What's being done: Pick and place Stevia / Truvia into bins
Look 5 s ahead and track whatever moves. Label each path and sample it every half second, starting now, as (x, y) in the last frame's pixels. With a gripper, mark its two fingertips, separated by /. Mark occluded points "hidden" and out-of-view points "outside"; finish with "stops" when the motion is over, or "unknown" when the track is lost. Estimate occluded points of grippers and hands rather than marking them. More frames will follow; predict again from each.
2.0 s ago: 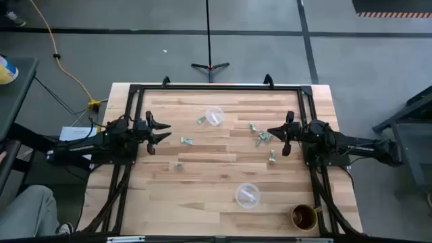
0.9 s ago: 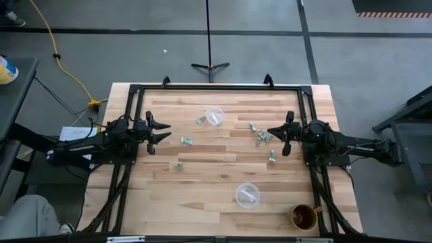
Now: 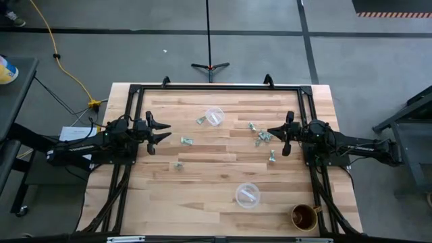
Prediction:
robot's right gripper: (267, 131)/(267, 130) (267, 131)/(267, 130) (267, 131)/(267, 130) (267, 131)/(267, 130) (267, 131)/(267, 130) (268, 128)/(268, 128) (268, 126)/(268, 125) (266, 118)/(270, 111) (260, 128)/(266, 123) (268, 148)/(275, 146) (268, 152)/(275, 150)

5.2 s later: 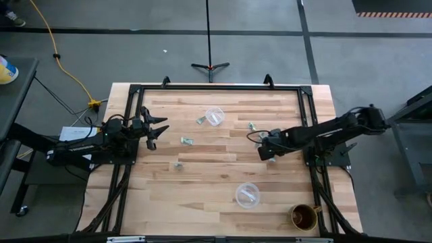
green wrapped sweetener packet: (272, 156) (272, 157) hidden hidden hidden hidden hidden (246, 196) stops
robot's right gripper: (267, 154)/(275, 152) (268, 157)/(275, 155) (270, 158)/(274, 157) (261, 160)/(261, 160) (239, 167)/(239, 166) (245, 191)/(245, 191) (243, 191)/(245, 187) (237, 176)/(240, 173) (235, 159)/(238, 157) (256, 143)/(261, 140) (255, 137)/(260, 135)

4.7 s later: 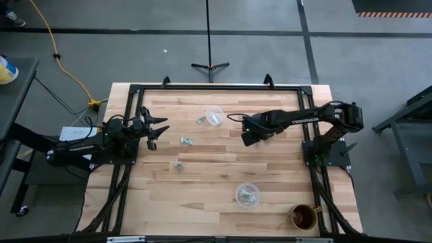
green wrapped sweetener packet: (259, 142) hidden hidden hidden hidden hidden hidden (248, 194) stops
robot's right gripper: (255, 137)/(260, 135) (255, 139)/(260, 137) (256, 141)/(261, 139) (258, 142)/(260, 141) (256, 145)/(256, 145) (245, 164)/(245, 164) (248, 188)/(248, 188) (248, 190)/(249, 188) (247, 166)/(249, 162) (254, 133)/(258, 129) (248, 125)/(252, 120)

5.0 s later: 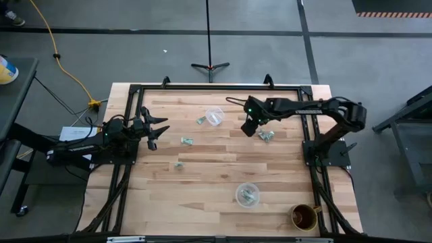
robot's right gripper: (248, 125)/(252, 120) (249, 128)/(253, 123) (250, 130)/(252, 127) (243, 134)/(243, 134) (240, 170)/(240, 170) (248, 193)/(248, 192) (242, 179)/(243, 175) (251, 135)/(256, 130) (256, 134)/(262, 130) stops

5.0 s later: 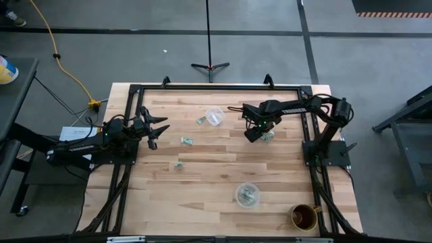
green wrapped sweetener packet: (262, 135) (262, 135) hidden hidden (216, 118) stops
robot's right gripper: (258, 135)/(263, 132) (258, 135)/(259, 134) (217, 117)/(217, 117) (214, 112)/(214, 112) (216, 120)/(219, 114) (261, 138)/(265, 132) (268, 143)/(272, 138) stops

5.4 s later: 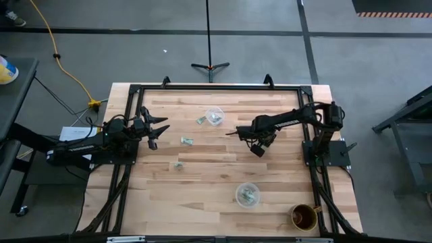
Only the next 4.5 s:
green wrapped sweetener packet: hidden (271, 134) (271, 134) (271, 134) (271, 134) (271, 134) hidden hidden (221, 114) (215, 117)
robot's right gripper: (270, 141)/(270, 141) (237, 134)/(237, 133) (219, 117)/(219, 117) (215, 112)/(216, 112) (229, 120)/(231, 115) (269, 136)/(276, 132) (268, 137)/(274, 134) (268, 132)/(268, 132) (226, 119)/(226, 118) (216, 114)/(216, 113)

